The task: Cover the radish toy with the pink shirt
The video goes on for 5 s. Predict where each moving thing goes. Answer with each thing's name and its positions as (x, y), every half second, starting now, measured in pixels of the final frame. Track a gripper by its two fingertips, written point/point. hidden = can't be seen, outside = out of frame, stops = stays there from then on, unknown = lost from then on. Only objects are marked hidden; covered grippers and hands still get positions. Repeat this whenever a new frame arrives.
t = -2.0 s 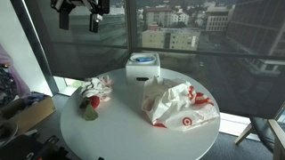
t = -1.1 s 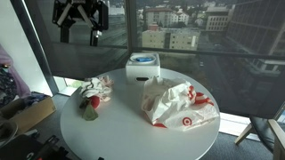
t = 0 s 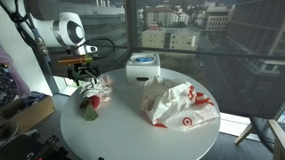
white striped cloth: (94, 88) (94, 88) (95, 87) (96, 87) (102, 86) (123, 80) (137, 80) (140, 86) stops
gripper: (96, 83)/(80, 85) (101, 84)/(87, 85) (97, 87)/(87, 88) (92, 89)/(89, 90) (107, 78)/(106, 79) (132, 66)/(131, 67) (149, 63)/(147, 65) (140, 74)/(131, 79) (112, 88)/(97, 91) (98, 94)/(83, 97) (97, 100)/(81, 103)

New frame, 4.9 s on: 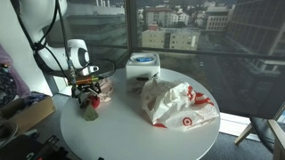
red radish toy with green leaves: (90, 107) (94, 108) (103, 108) (115, 111) (117, 115) (113, 118) stops
gripper: (97, 100)/(81, 103) (98, 102)/(89, 104) (109, 104)/(106, 105) (119, 107)/(116, 107) (119, 112)/(117, 112) (114, 113)/(109, 114) (114, 111)/(100, 112) (110, 91)/(94, 93) (106, 81)/(90, 83) (103, 85)/(87, 87) (98, 88)/(84, 90)

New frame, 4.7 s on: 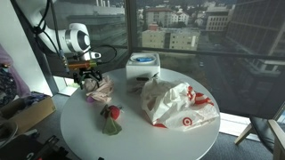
pink shirt: (99, 89) (99, 90) (100, 90) (100, 90) (100, 89) (98, 86) (96, 83) (99, 84) (102, 87) (105, 97) (108, 111)
gripper: (98, 87)/(83, 89) (101, 88)/(88, 90) (104, 92)/(92, 93) (101, 94)/(96, 95) (99, 93)/(98, 93) (97, 82)/(96, 82) (93, 73)/(92, 73) (95, 69)/(94, 69) (103, 75)/(102, 74) (104, 87)/(103, 86) (108, 104)/(108, 102)

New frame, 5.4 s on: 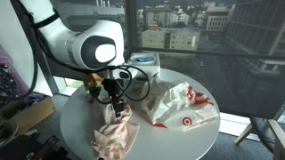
pink shirt: (114, 127) (114, 127) (114, 127) (114, 128) (114, 128) (114, 127) (113, 125) (112, 122) (109, 108) (106, 95) (97, 78)
gripper: (118, 116)/(114, 110) (117, 101)/(108, 93) (115, 100)/(105, 93) (121, 111)/(112, 104) (117, 121)/(110, 112) (113, 122)/(108, 116) (111, 120)/(109, 118) (109, 114)/(107, 113) (118, 115)/(116, 115) (106, 95)/(104, 95) (91, 63)/(89, 64)

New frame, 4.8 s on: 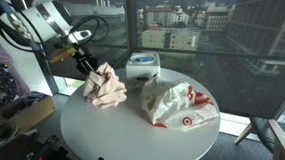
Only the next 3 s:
pink shirt: (105, 87) (85, 64) (65, 41) (81, 64) (102, 94) (112, 111) (113, 114)
gripper: (100, 76)/(97, 77) (72, 43)/(70, 45) (51, 19)/(50, 22) (81, 42)/(79, 44) (105, 79)/(102, 80) (112, 99)/(109, 100) (110, 101)/(103, 102)

